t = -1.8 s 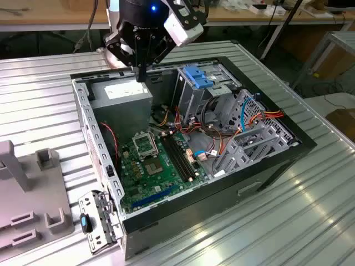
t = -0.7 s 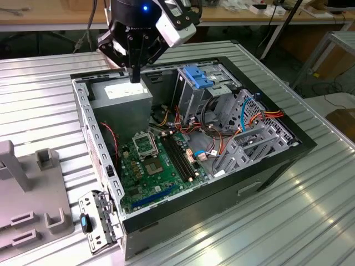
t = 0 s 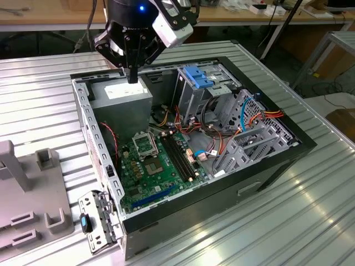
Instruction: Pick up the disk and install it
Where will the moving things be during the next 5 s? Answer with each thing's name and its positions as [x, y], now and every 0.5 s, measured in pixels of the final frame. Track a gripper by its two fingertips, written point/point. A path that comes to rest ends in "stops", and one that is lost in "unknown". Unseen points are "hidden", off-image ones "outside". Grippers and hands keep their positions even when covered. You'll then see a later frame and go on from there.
gripper: [133, 81]/[133, 81] [132, 81]/[131, 81] [130, 81]/[130, 81] [129, 82]/[129, 82] [127, 82]/[127, 82] [125, 82]/[125, 82] [124, 83]/[123, 83] [122, 83]/[121, 83] [119, 83]/[118, 83] [113, 84]/[112, 84] [104, 86]/[104, 86]

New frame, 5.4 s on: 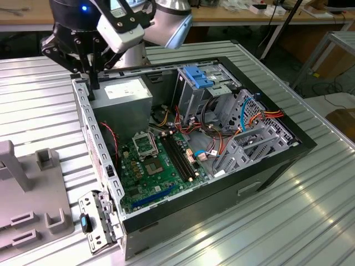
gripper: [95, 87]/[94, 87] [82, 88]/[82, 88] [61, 89]/[61, 89] [42, 91]/[41, 91] [17, 95]/[17, 95] outside outside outside outside outside outside

